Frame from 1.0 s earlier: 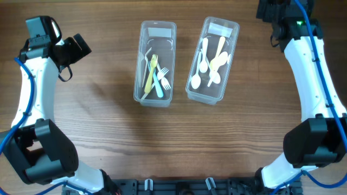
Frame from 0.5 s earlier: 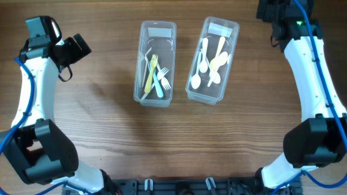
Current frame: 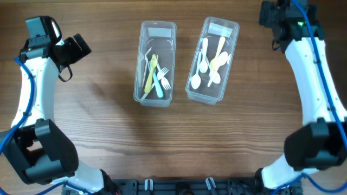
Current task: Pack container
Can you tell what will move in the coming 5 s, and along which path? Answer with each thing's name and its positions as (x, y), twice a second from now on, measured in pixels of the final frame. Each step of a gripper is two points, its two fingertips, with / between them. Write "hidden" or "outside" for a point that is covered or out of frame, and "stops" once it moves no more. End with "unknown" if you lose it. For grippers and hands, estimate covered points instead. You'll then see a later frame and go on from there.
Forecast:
robot's left gripper: (64, 62)/(87, 47) (64, 62)/(87, 47) (64, 62)/(87, 47) (64, 62)/(87, 47) (64, 62)/(87, 47) (64, 62)/(87, 47) (64, 62)/(87, 47) (64, 62)/(87, 47) (64, 62)/(87, 47) (35, 51)/(60, 33) (18, 89)/(54, 72)
robot's right gripper: (272, 9)/(305, 11) (337, 46)/outside (299, 96)/(343, 103) (269, 90)/(303, 93) (254, 96)/(286, 95) (246, 100)/(276, 98) stops

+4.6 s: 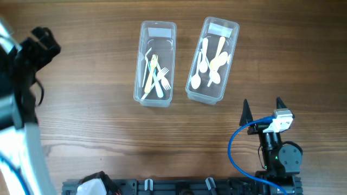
robot's left gripper: (19, 51)/(48, 32) (27, 95)/(62, 79) (62, 102)/(89, 92) (72, 106)/(97, 98) (80, 107)/(104, 99) (81, 107)/(107, 101) stops

